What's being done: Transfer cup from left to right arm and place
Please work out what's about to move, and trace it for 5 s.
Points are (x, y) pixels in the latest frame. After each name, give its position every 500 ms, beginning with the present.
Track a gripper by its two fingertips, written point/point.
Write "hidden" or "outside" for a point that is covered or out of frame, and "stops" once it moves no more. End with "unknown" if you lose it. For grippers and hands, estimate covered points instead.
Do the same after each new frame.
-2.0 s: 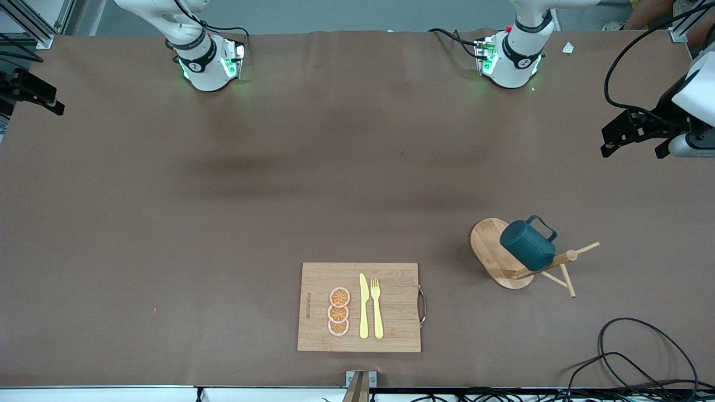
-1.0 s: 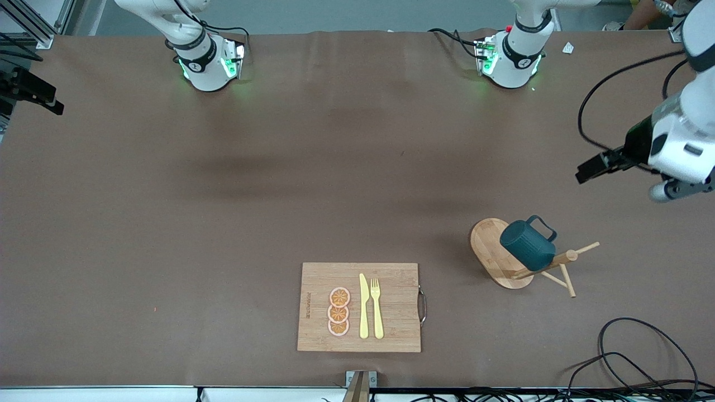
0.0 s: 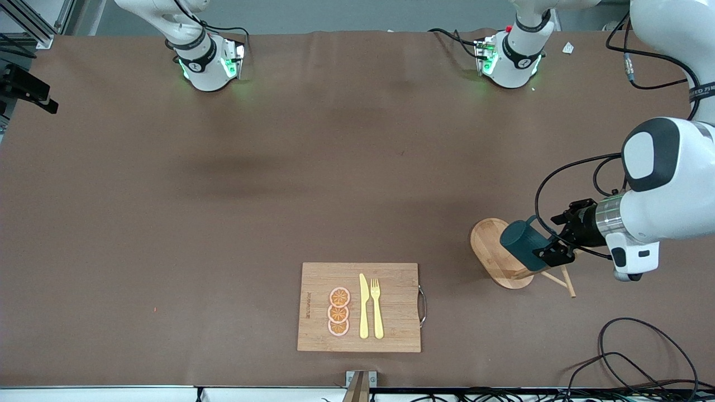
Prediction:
dark teal cup: (527, 243) (527, 243) (527, 243) (525, 243) (523, 244) (518, 244) (503, 234) (482, 215) (439, 202) (392, 191) (358, 188)
robot's left gripper: (537, 253)/(553, 223) (531, 259)/(547, 229) (527, 263)/(543, 233) (523, 265)/(538, 235) (522, 263)/(535, 238) (518, 264)/(531, 238) (507, 254)/(520, 227) (485, 235)/(499, 207) (433, 212)/(453, 187) (373, 191)/(399, 174) (322, 178)/(352, 167)
robot's right gripper: (6, 109)/(55, 109) (6, 109)/(55, 109) (6, 109)/(55, 109) (6, 109)/(55, 109) (6, 109)/(55, 109) (6, 109)/(55, 109) (6, 109)/(55, 109) (6, 109)/(55, 109) (7, 110)/(56, 110) (9, 112)/(57, 113) (9, 130)/(55, 132)

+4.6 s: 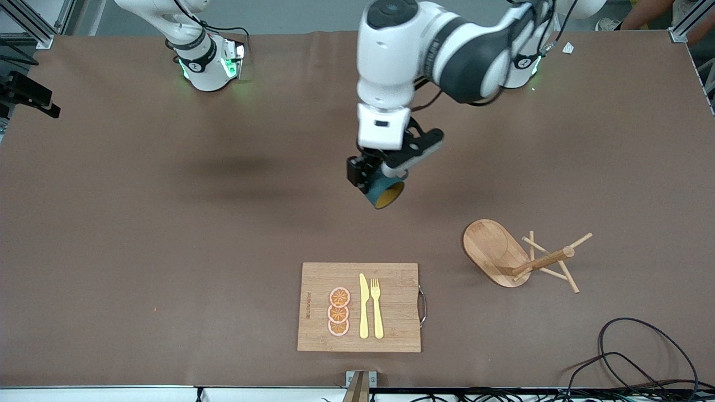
dark teal cup: (383, 189) (352, 187) (321, 186) (315, 191) (319, 189) (319, 183) stops
robot's left gripper: (363, 189)/(390, 173) (315, 175)/(345, 166) (289, 175)/(319, 174) (302, 192)/(329, 191) (308, 190)/(333, 189) (304, 178)/(331, 178) (304, 164)/(332, 160) (298, 155)/(328, 146) (327, 172)/(364, 162) (385, 202)/(427, 197) (448, 221)/(491, 219)
robot's right gripper: (9, 113)/(57, 114) (10, 136)/(55, 138) (15, 172)/(56, 176) (29, 214)/(66, 217) (73, 222)/(104, 233) (113, 222)/(138, 241) (158, 216)/(180, 240) (206, 206)/(222, 233) (254, 178)/(267, 206) (294, 157)/(303, 185) (311, 149)/(320, 174)

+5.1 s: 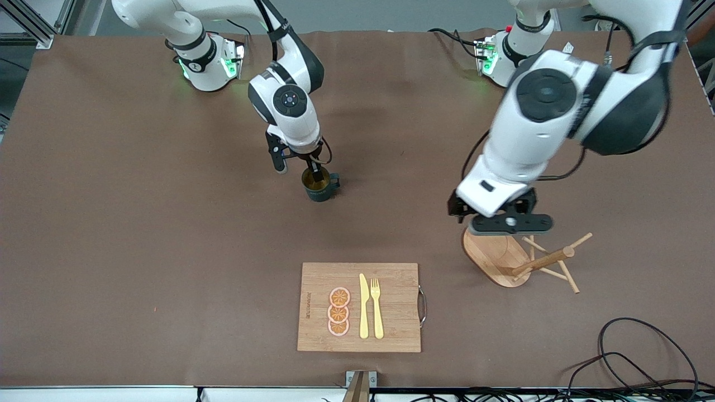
dark teal cup: (320, 183) (320, 183) (316, 189) (270, 192) (223, 196) (175, 200) (171, 203) (166, 205) stops
robot's left gripper: (464, 219)/(507, 218) (536, 201)/(583, 208) (590, 179)/(641, 189) (610, 146)/(662, 152) (615, 126)/(666, 129) (617, 128)/(668, 129) (626, 136)/(677, 137) (623, 138)/(674, 139) (620, 141)/(671, 142) stops
robot's right gripper: (310, 151)/(318, 176) (305, 167)/(308, 180) (310, 175)/(310, 177) (282, 187)/(283, 188) (218, 201)/(219, 201) (159, 209)/(161, 208) (145, 216)/(146, 214) (152, 220)/(152, 219) (161, 218)/(160, 216) (165, 222)/(162, 213) (160, 225)/(153, 198)

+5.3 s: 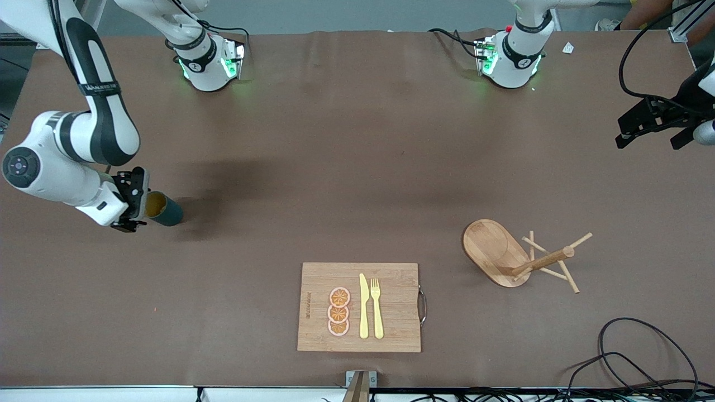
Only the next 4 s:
robot's right gripper: (142, 222)/(146, 191) (119, 216)/(140, 187) (94, 207)/(127, 189) (80, 194)/(117, 184) (74, 164)/(113, 160) (59, 154)/(101, 150) (11, 142)/(61, 140) (27, 140)/(74, 138) (30, 139)/(76, 136)

